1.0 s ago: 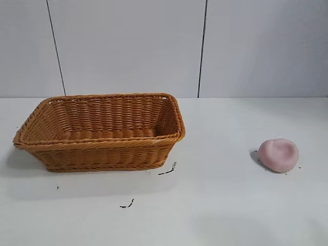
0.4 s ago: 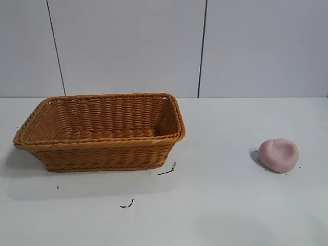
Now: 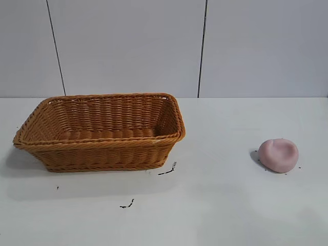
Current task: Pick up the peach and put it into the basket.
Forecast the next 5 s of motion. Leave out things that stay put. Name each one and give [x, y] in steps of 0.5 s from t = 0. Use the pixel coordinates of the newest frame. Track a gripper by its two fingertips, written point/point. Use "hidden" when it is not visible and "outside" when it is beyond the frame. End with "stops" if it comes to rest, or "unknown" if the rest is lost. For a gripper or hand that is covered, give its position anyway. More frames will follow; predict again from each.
pink peach: [278, 155] [278, 155] [278, 155] [278, 155] [280, 148] [251, 137] [199, 127] [148, 117] [122, 118] [117, 127] [113, 134]
black gripper: outside outside [268, 110]/[321, 105] [259, 148]/[308, 142] [267, 155]/[294, 149] [245, 142]/[257, 136] [194, 133]/[205, 127] [143, 123]/[154, 117] [136, 103]/[154, 98] [164, 74]/[196, 69] [195, 55]/[237, 51]

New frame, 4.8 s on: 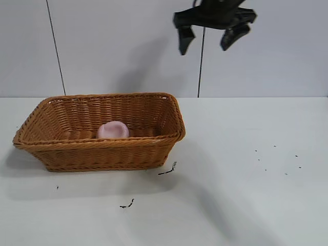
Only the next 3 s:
black gripper: [183, 55]/[224, 50] [220, 57]/[264, 54] [257, 59]/[304, 57] outside outside outside outside

